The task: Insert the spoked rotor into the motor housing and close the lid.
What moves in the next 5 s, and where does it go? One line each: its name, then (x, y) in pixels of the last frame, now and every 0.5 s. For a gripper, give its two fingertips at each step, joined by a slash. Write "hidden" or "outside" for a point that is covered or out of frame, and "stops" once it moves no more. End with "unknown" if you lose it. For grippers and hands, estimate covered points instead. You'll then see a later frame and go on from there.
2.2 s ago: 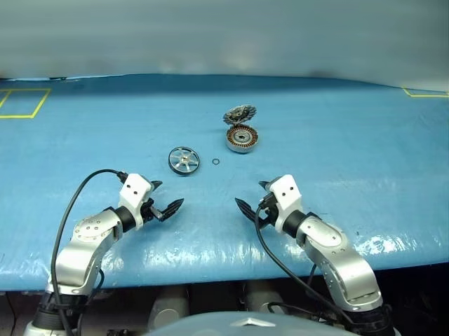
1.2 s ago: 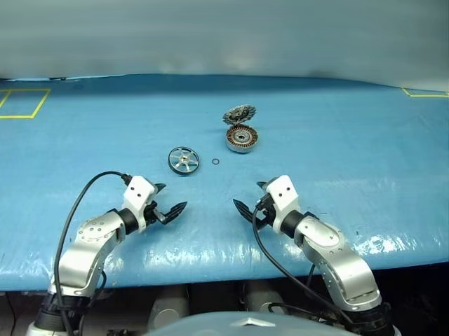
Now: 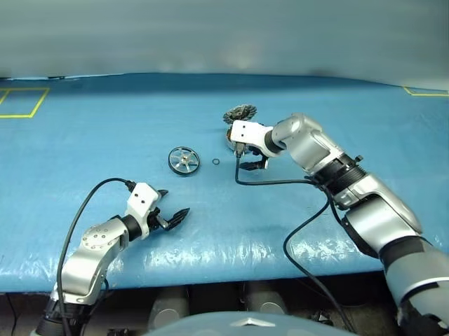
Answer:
motor housing with lid: (241, 131) (240, 131) (239, 131) (240, 134) (236, 151) (225, 178) (209, 196) (196, 203) (192, 199) stops
left gripper: (168, 191)/(189, 208) (173, 192)/(194, 210) (174, 195)/(196, 212) (176, 194)/(198, 212) (177, 194)/(198, 211) (169, 192)/(191, 210) (155, 189)/(179, 208) (150, 189)/(174, 207) stops
right gripper: (237, 140)/(239, 166) (234, 135)/(236, 160) (233, 136)/(234, 159) (232, 137)/(235, 153) (228, 150)/(230, 166) (219, 175)/(218, 194) (206, 192)/(203, 212) (195, 197)/(188, 218) (191, 192)/(180, 213) (187, 182)/(172, 205) (220, 185)/(203, 209)

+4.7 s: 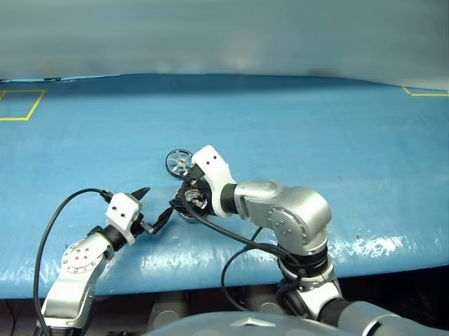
small black ring: hidden (215, 163) (215, 163) (215, 163) (215, 163) hidden hidden (197, 197) stops
left gripper: (150, 188)/(174, 207) (152, 188)/(176, 207) (153, 185)/(177, 204) (158, 190)/(181, 209) stops
right gripper: (185, 178)/(169, 202) (244, 190)/(226, 213) (246, 162)/(228, 177) (225, 156)/(208, 168) (218, 160)/(210, 165) (235, 171)/(232, 173) (239, 185)/(236, 188) (210, 193)/(208, 195) (198, 195)/(196, 198) stops

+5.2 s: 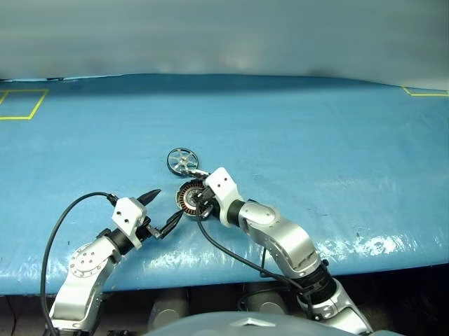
right gripper: (197, 196)/(195, 198) (198, 189)/(187, 202) (197, 190)/(188, 199) (196, 192)/(191, 198) (196, 195)/(194, 197) (195, 197)/(193, 199) (194, 198)/(192, 201) (199, 198)/(197, 201) (200, 197)/(198, 200) stops

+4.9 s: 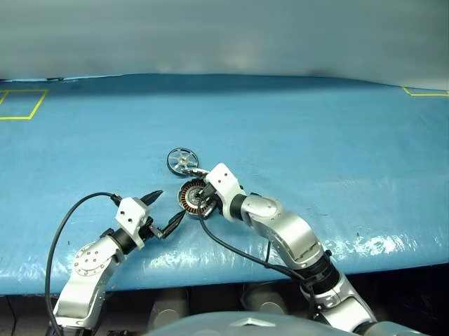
left gripper: (163, 191)/(186, 210) (162, 191)/(185, 210) (154, 188)/(178, 206) (136, 172)/(160, 188) (155, 158)/(169, 178) (173, 144)/(178, 168) (184, 143)/(184, 165) (187, 150)/(184, 164) (188, 152)/(183, 165) stops
right gripper: (200, 193)/(198, 196) (200, 194)/(198, 197) (198, 193)/(196, 195) (203, 196)/(201, 198) (207, 196)/(205, 198) (210, 196)/(209, 198) (214, 196)/(212, 198) (215, 196)/(213, 198) (216, 200)/(214, 203) stops

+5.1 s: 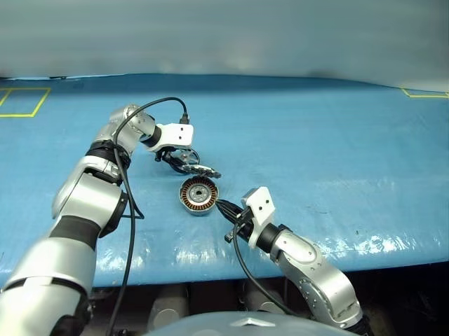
spoked rotor: (184, 160) (181, 160) (174, 160) (156, 168) (172, 196) (195, 192) (196, 190) (197, 191) stops
left gripper: (191, 150)/(186, 165) (187, 155)/(181, 169) (179, 157)/(175, 168) (160, 163)/(154, 175) (176, 187)/(166, 204) (198, 185)/(189, 202) (197, 183)/(191, 199) (199, 183)/(192, 201) (200, 183)/(192, 204) (201, 183)/(193, 206) (208, 173)/(199, 197)
right gripper: (217, 200)/(216, 202) (217, 200)/(215, 202) (216, 200)/(215, 202) (218, 201)/(216, 203) (224, 206)/(223, 209) (229, 210)/(227, 213) stops

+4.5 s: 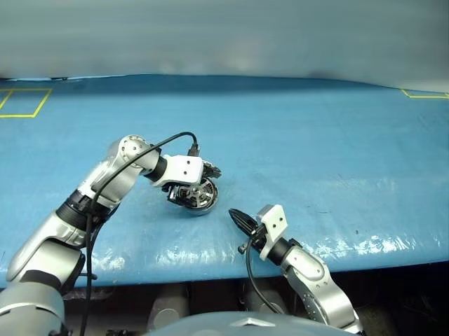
left gripper: (201, 183)/(193, 206) (208, 173)/(199, 197) (213, 164)/(204, 190) (213, 166)/(205, 190) (209, 169)/(199, 193) (199, 178)/(193, 196) (197, 180)/(190, 195) (199, 179)/(192, 193) (201, 177)/(194, 192) (204, 174)/(196, 191) (206, 171)/(198, 190)

